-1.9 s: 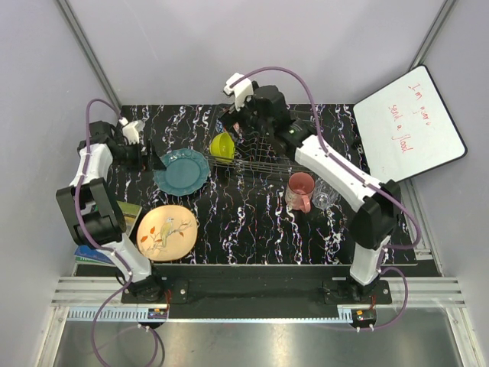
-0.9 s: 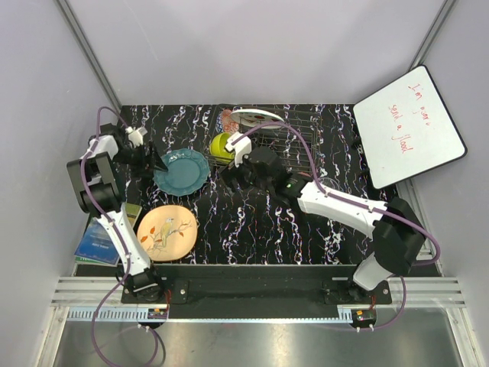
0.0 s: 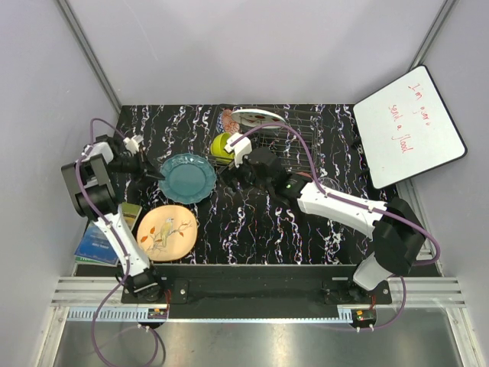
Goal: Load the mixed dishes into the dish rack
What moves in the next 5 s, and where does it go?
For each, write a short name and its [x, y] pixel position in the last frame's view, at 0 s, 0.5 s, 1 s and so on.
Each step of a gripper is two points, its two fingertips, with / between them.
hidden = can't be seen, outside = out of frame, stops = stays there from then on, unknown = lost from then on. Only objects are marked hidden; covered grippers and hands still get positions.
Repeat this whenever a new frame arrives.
teal scalloped plate: [187, 179] [173, 180] [177, 183] [192, 179] [190, 176] [191, 180] [195, 183] [200, 184] [218, 176] [250, 165] [257, 155]
cream bird plate: [167, 232] [160, 239] stops
robot's left gripper: [164, 178]/[164, 178] [149, 171]/[149, 171] [164, 170]/[164, 170] [179, 161]/[179, 162] [182, 154]/[182, 155] [188, 158]/[188, 159] [190, 158]/[191, 159] [193, 159]/[193, 160] [190, 146]/[197, 152] [192, 151]/[210, 164] [188, 161]/[210, 176]
robot's right gripper: [223, 179]/[242, 161] [203, 170]/[219, 149] [204, 169]/[213, 144] [207, 175]/[212, 149] [207, 179]/[213, 156] [213, 168]/[222, 146] [204, 173]/[209, 157] [208, 169]/[208, 169] [229, 157]/[229, 157] [259, 149]/[259, 149] [266, 138]/[266, 138]

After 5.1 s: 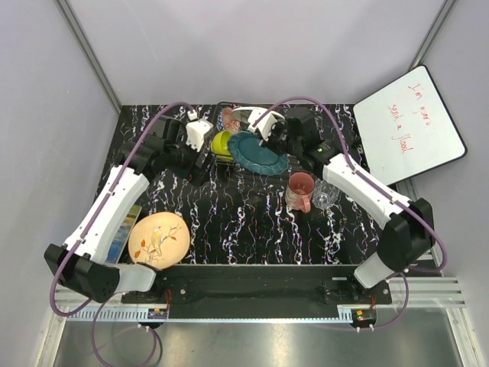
teal scalloped plate: [258, 154] [257, 145] [261, 132] [269, 115] [268, 115] [268, 127] [259, 127] [257, 122] [256, 123] [253, 129] [250, 132]
yellow-green bowl: [223, 144] [224, 136] [226, 137] [226, 138] [227, 138] [223, 149] [222, 154] stops
white patterned plate: [258, 116] [259, 109] [260, 109] [260, 109] [261, 111] [254, 117] [251, 121] stops
small red patterned bowl: [230, 119] [232, 113] [232, 113] [233, 114] [233, 115] [226, 125] [224, 129] stops
robot's left gripper: [187, 163]/[209, 178] [184, 165]/[206, 180] [191, 143]/[213, 155] [200, 135]/[222, 143] [201, 137]/[222, 144] [197, 147]/[218, 157] [197, 150]/[217, 161] stops
robot's right gripper: [265, 137]/[265, 137] [263, 129]/[263, 129] [269, 118]/[269, 118] [278, 100]/[278, 100] [274, 101]/[274, 101] [272, 114]/[272, 114] [262, 119]/[262, 119] [260, 112]/[260, 112] [259, 114]/[259, 114] [257, 125]/[257, 125] [249, 127]/[250, 124]

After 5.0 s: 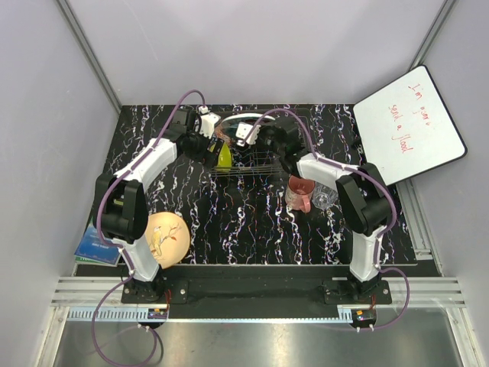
cream bird plate: [159, 241] [159, 241] [159, 241] [159, 241] [159, 241] [159, 241] [159, 241] [162, 245] [173, 216] [192, 187] [208, 184]
robot's left gripper: [198, 153]/[217, 164] [198, 153]/[217, 165] [193, 153]/[213, 165] [172, 162]/[191, 181] [169, 207]/[179, 223] [164, 203]/[173, 220] [160, 210]/[165, 225] [162, 222]/[162, 222] [168, 192]/[169, 192] [180, 155]/[180, 156] [208, 157]/[208, 158]
robot's right gripper: [251, 126]/[251, 125] [244, 128]/[250, 113] [249, 127]/[260, 105] [260, 130]/[279, 109] [245, 154]/[264, 131] [247, 161]/[265, 138] [246, 163]/[264, 140] [246, 164]/[264, 140] [247, 165]/[266, 142] [231, 181]/[247, 154] [226, 190]/[238, 161]

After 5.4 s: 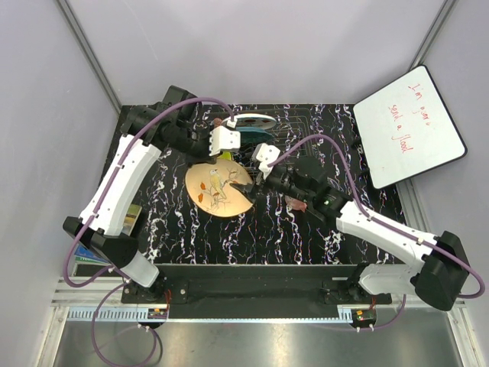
cream bird plate: [220, 187] [221, 188] [236, 188] [249, 160] [250, 141] [249, 152] [247, 154] [247, 153] stops
robot's left gripper: [216, 161]/[216, 162] [217, 164]/[217, 164] [213, 151]/[219, 176] [178, 137]/[197, 150] [188, 159]/[206, 165] [190, 159]/[207, 165] [191, 160]/[206, 166] [191, 160]/[206, 166] [190, 153]/[205, 159] [190, 154]/[205, 161] [194, 161]/[208, 165]
robot's right gripper: [231, 182]/[245, 156] [229, 182]/[231, 176] [243, 181]/[244, 179] [264, 148]/[265, 146] [259, 136]/[260, 134] [257, 143]/[257, 141] [251, 151]/[252, 143] [249, 137]/[257, 117] [277, 133]/[298, 112] [290, 169]/[308, 158] [284, 184]/[302, 173]

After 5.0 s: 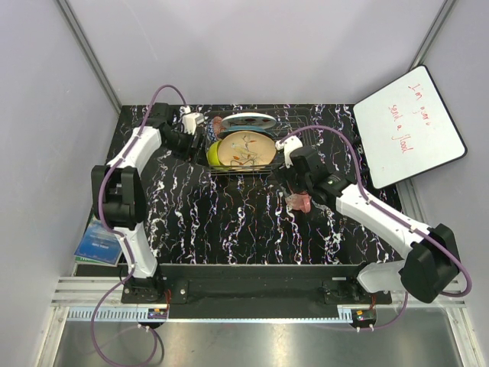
teal scalloped plate: [246, 136] [246, 136] [246, 136] [246, 136] [245, 136] [240, 139] [235, 144] [232, 146] stops
cream bird plate: [247, 150] [247, 150] [247, 150] [247, 150] [244, 151] [239, 154] [233, 160] [231, 163] stops
pink patterned mug: [300, 191] [300, 191] [300, 191] [300, 191] [300, 191] [300, 192] [296, 196] [292, 183] [291, 145] [279, 113] [267, 97]
wire dish rack: [259, 141] [259, 141] [259, 141] [259, 141] [258, 142] [253, 146] [248, 151] [246, 154] stops
yellow-green bowl: [219, 154] [219, 154] [219, 154] [219, 154] [216, 155] [211, 158] [205, 163] [202, 166] stops
white patterned plate: [248, 122] [248, 122] [248, 122] [248, 122] [247, 122] [243, 125] [238, 130] [236, 133] stops
small red patterned bowl: [219, 128] [219, 128] [219, 128] [219, 128] [217, 129] [214, 131] [209, 135] [206, 138] stops
robot's left gripper: [194, 161]/[208, 165] [191, 165]/[205, 170] [198, 154]/[211, 157] [193, 158]/[207, 160] [199, 159]/[204, 161] [194, 161]/[198, 164] [187, 166]/[191, 169] [174, 166]/[188, 177] [167, 116]/[190, 130] [204, 124]/[213, 126] [240, 124]/[249, 128]
robot's right gripper: [284, 184]/[302, 173] [282, 183]/[300, 173] [280, 182]/[299, 172] [281, 180]/[300, 170] [280, 187]/[299, 177] [280, 198]/[294, 191] [286, 195]/[286, 195] [283, 189]/[284, 188] [285, 146]/[286, 145] [291, 105]/[292, 105] [276, 89]/[276, 89]

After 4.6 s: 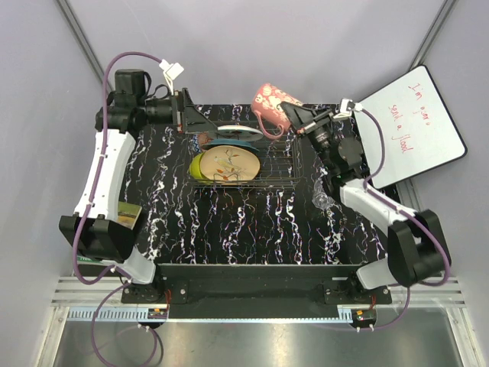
pink patterned mug: [276, 109] [265, 94] [258, 91] [255, 76] [254, 79] [250, 80] [272, 102] [284, 128] [285, 136] [282, 137] [280, 141]
robot's left gripper: [211, 126]/[218, 128] [243, 121]/[254, 125] [245, 108]/[259, 107] [256, 102]/[263, 100] [257, 105]/[259, 103] [248, 98]/[250, 97] [263, 123]/[266, 124] [272, 136]/[276, 137] [276, 138]/[279, 139] [275, 137]/[278, 138] [274, 141]/[277, 142]
robot's right gripper: [283, 102]/[283, 103] [275, 89]/[274, 89] [262, 88]/[261, 88] [259, 74]/[259, 74] [259, 79]/[259, 79] [273, 105]/[266, 112] [325, 126]/[336, 115] [335, 140]/[357, 138] [336, 142]/[359, 143] [327, 141]/[350, 143] [319, 135]/[342, 139]

